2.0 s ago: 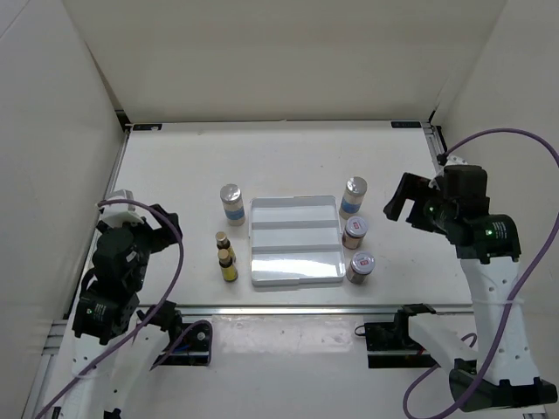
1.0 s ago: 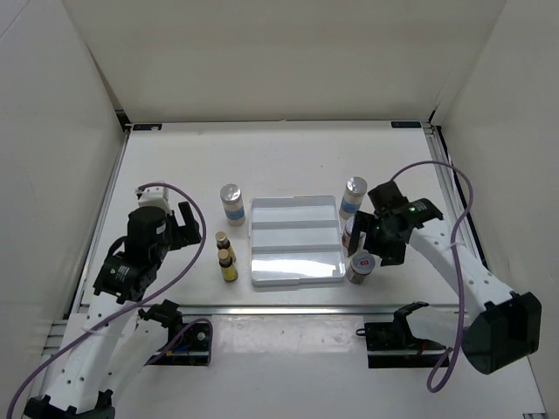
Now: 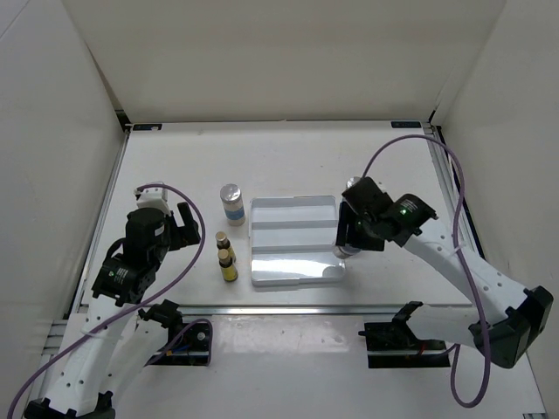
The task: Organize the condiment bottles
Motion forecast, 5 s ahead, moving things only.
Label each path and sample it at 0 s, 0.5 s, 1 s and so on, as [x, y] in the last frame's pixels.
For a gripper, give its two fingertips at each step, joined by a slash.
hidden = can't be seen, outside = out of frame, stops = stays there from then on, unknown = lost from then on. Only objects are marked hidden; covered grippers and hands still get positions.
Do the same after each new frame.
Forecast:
dark spice jar with white lid: [348, 246] [326, 258] stops
orange spice jar with white lid: hidden [355, 232] [355, 232] [355, 232] [355, 232] [340, 235] [302, 243] [285, 257] stops
robot's right gripper: [338, 244]/[361, 247] [315, 256]/[337, 256] [312, 246]/[345, 248] [351, 224]/[384, 229] [346, 233]/[369, 235] [351, 225]/[373, 228] [294, 245]/[315, 239] [280, 263]/[299, 255] [275, 241]/[306, 231] [344, 189]/[377, 192] [301, 205]/[329, 200]

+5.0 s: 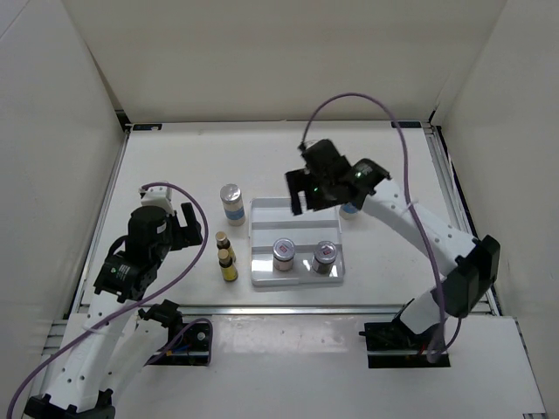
small yellow-label bottle: [224, 248] [224, 248] [224, 248] [224, 248] [224, 248] [224, 248] [224, 248] [224, 248] [225, 246] [227, 241] [241, 217]
robot's left gripper: [166, 228]/[199, 224] [154, 230]/[187, 223] [182, 234]/[211, 228] [199, 249]/[227, 242] [201, 240]/[227, 235] [210, 237]/[233, 235] [217, 233]/[230, 232] [212, 237]/[232, 236] [214, 238]/[230, 238] [214, 233]/[227, 233] [230, 203]/[242, 203]
robot's right gripper: [294, 209]/[321, 203] [244, 273]/[262, 256] [263, 254]/[290, 238] [361, 225]/[396, 218] [382, 229]/[418, 228] [388, 233]/[423, 234] [396, 232]/[430, 235] [399, 233]/[432, 236] [403, 233]/[434, 237] stops

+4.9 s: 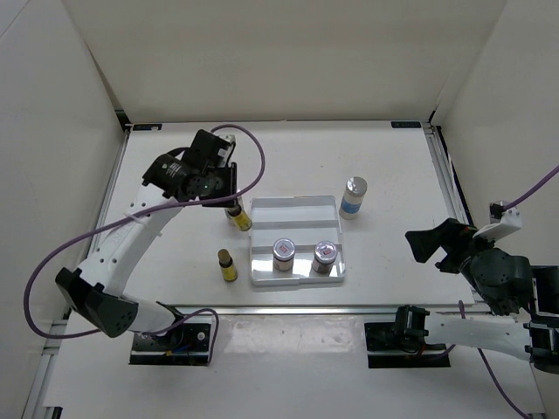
small yellow-label bottle: [238, 216] [255, 225] [265, 226] [265, 224] [266, 224] [266, 224] [266, 224] [266, 224] [266, 224] hidden hidden
small yellow-label bottle: [227, 265] [227, 265] [227, 265] [227, 265] [227, 265] [227, 265] hidden hidden [272, 193] hidden hidden
robot's left gripper: [225, 204]/[237, 204] [246, 210]/[258, 211] [258, 211]/[270, 213] [246, 205]/[278, 210] [195, 247]/[228, 243] [201, 247]/[234, 243] [205, 251]/[234, 246] [222, 244]/[235, 243] [243, 176]/[259, 176] [323, 189]/[336, 194] [319, 203]/[331, 206]
robot's right gripper: [407, 232]/[437, 238] [406, 233]/[437, 238] [406, 233]/[437, 238] [406, 233]/[437, 238] [407, 234]/[438, 239] [398, 234]/[431, 237] [402, 234]/[434, 238] [415, 235]/[444, 240] [413, 235]/[442, 240] [415, 235]/[443, 240] [420, 235]/[447, 241]

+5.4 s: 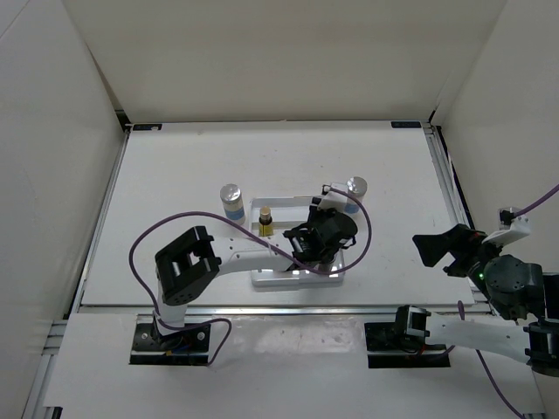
blue-label shaker with silver lid: [353, 197] [353, 197] [353, 197] hidden [353, 197] [354, 191] [347, 182] [336, 188] [325, 193] [317, 197] [317, 197]
robot's left gripper: [317, 208]/[329, 210] [301, 205]/[333, 209] [238, 169]/[278, 168] [175, 221]/[212, 221] [160, 226]/[196, 221] [158, 227]/[194, 221] [159, 227]/[194, 222] stops
robot's right gripper: [414, 236]/[443, 240] [409, 236]/[440, 239] [359, 222]/[398, 223] [343, 195]/[380, 192] [345, 196]/[377, 196] [345, 202]/[363, 202] [327, 175]/[348, 173] [314, 189]/[333, 185] [312, 203]/[331, 198] [309, 207]/[334, 201] [328, 172]/[361, 168]

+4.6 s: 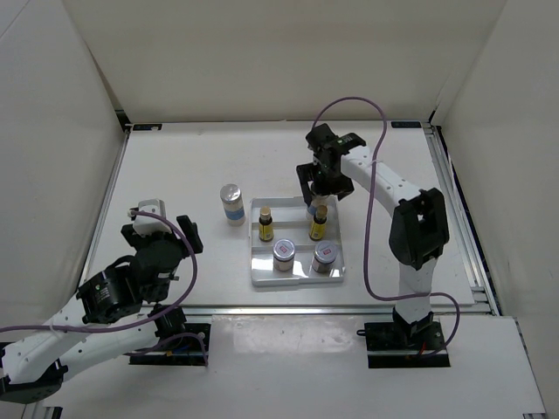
blue-label shaker with silver lid: [232, 204] [232, 204] [232, 204] [232, 204] [239, 193] [257, 185] [266, 191] [265, 198] [266, 199] stops
robot's left gripper: [159, 228]/[194, 222] [168, 221]/[205, 217] [208, 187]/[240, 187] [216, 195]/[246, 194] [221, 195]/[243, 194] [244, 169]/[268, 170] [251, 180]/[274, 182] [252, 193]/[273, 195] [245, 189]/[275, 192] [177, 179]/[214, 178] [142, 226]/[178, 222]
robot's right gripper: [309, 205]/[337, 199] [342, 172]/[378, 170] [364, 218]/[400, 214] [375, 222]/[413, 220] [383, 238]/[421, 236] [384, 242]/[422, 240] stops

